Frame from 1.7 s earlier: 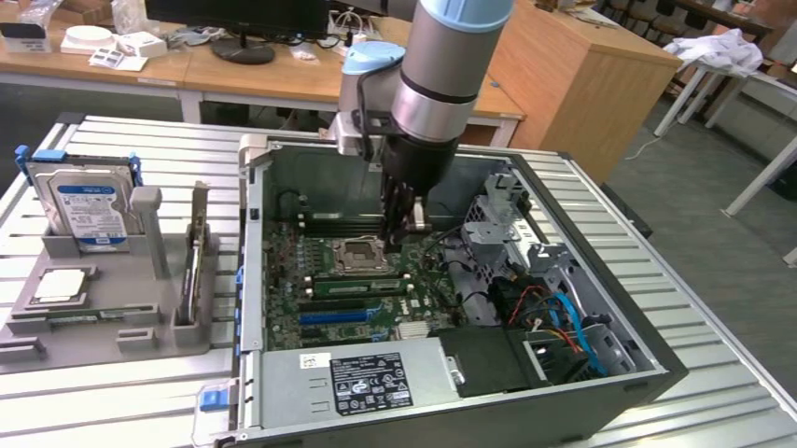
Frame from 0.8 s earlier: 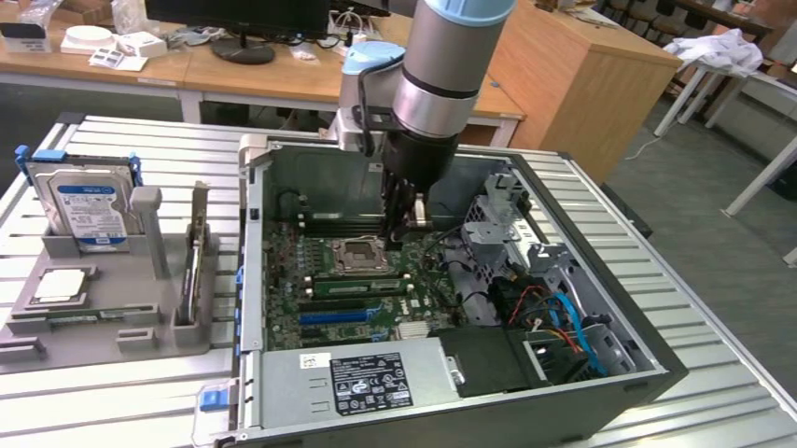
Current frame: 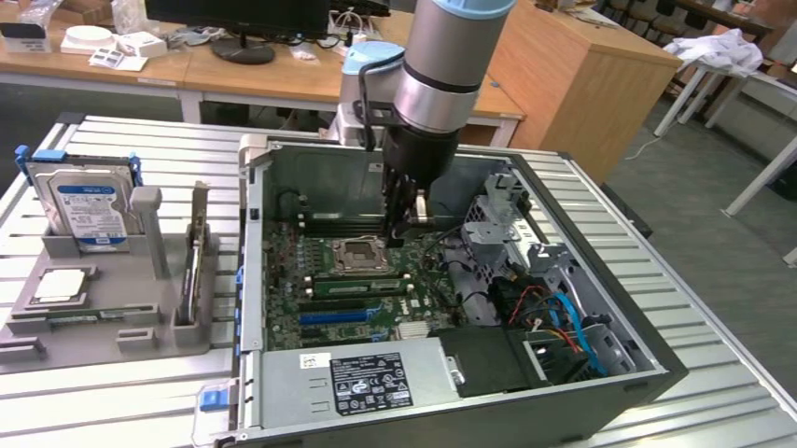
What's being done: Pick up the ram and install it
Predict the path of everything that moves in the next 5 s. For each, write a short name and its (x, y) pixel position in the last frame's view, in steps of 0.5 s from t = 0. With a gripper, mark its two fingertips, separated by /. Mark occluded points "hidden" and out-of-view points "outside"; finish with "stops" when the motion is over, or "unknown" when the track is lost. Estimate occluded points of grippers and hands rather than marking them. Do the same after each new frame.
gripper: (389, 233)/(393, 245) (390, 231)/(393, 244) (390, 230)/(394, 242) (391, 228)/(394, 240) (391, 226)/(395, 239) (392, 225)/(395, 237) (392, 223)/(396, 235) (393, 221)/(396, 233) stops

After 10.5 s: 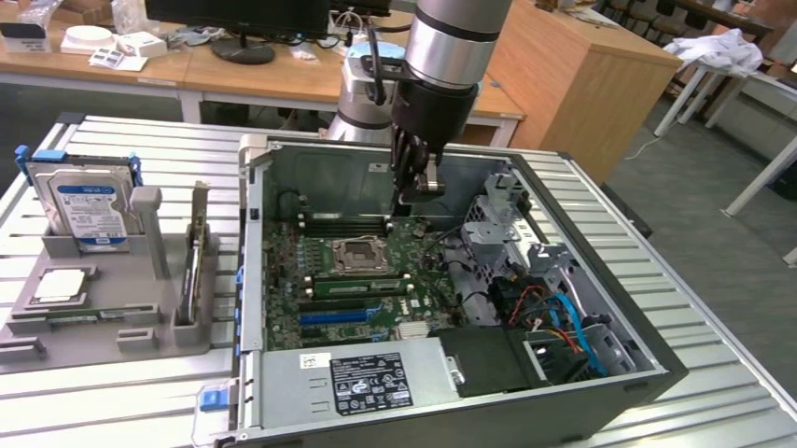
gripper: (398, 212)/(399, 213) (399, 212)/(399, 213) (402, 212)/(402, 213) (407, 213)/(407, 213) (410, 213)/(410, 213) (415, 213)/(415, 213) (419, 213)/(420, 213) stops

